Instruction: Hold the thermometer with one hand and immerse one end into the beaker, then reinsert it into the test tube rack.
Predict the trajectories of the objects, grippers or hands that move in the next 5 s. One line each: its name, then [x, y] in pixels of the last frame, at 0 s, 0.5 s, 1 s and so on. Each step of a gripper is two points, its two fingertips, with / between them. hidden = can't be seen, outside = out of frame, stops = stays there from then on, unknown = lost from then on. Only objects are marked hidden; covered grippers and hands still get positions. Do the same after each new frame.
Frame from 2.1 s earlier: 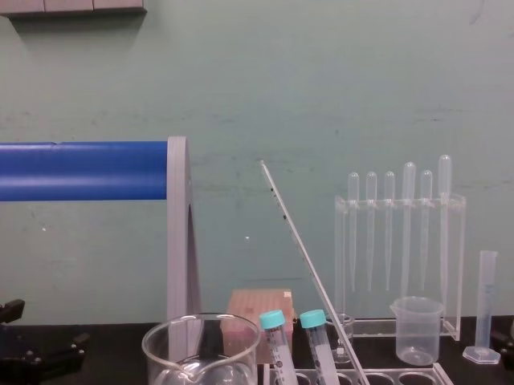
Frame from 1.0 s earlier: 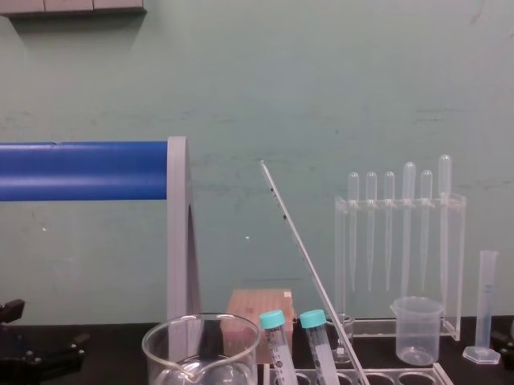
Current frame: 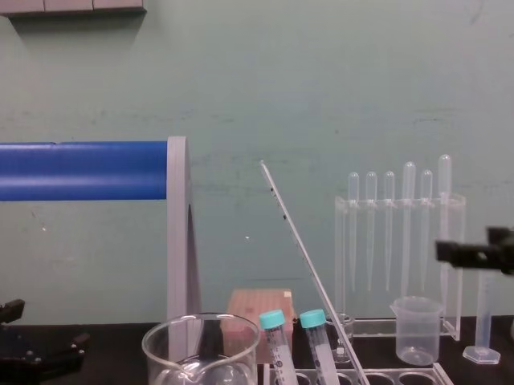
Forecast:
glass thermometer: [334, 314] [334, 314] [334, 314] [334, 314] [334, 314] [336, 314] [330, 301] [334, 240] [300, 203] [256, 174] [213, 146]
right black gripper: [440, 251]/[491, 236] [331, 221]/[370, 215] [270, 238]/[306, 230] [260, 242]/[299, 230] [267, 240]/[297, 230] [282, 236]/[289, 234] [280, 221]/[287, 220] [294, 162]/[302, 160] [266, 116]/[274, 115] [227, 76]/[234, 77] [187, 36]/[194, 39]

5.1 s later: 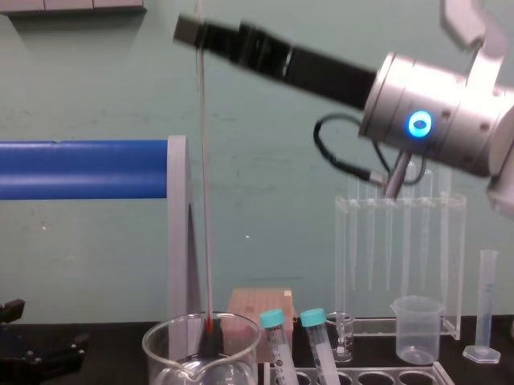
glass thermometer: [204, 140] [194, 210] [190, 248] [191, 268] [191, 275] [191, 278] [191, 281] [191, 283] stops
right black gripper: [179, 28]/[186, 31] [165, 114]/[173, 115] [160, 161]/[168, 159] [158, 184]/[166, 182] [157, 192]/[165, 189] [157, 194]/[165, 192] [156, 197]/[164, 195] [155, 200]/[163, 198] stops

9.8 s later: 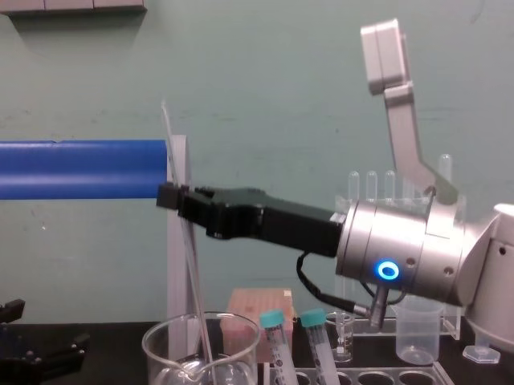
glass thermometer: [196, 280] [264, 128] [341, 81] [374, 176] [376, 208] [358, 243] [357, 268] [355, 293] [326, 315] stops
right black gripper: [161, 196]/[169, 193] outside outside [353, 65]/[360, 66] [352, 120]/[361, 119] [329, 158]/[338, 156] [321, 184]/[330, 181] [312, 210]/[321, 207] [301, 218]/[321, 208] [323, 235]/[363, 220] [446, 298]/[508, 285]

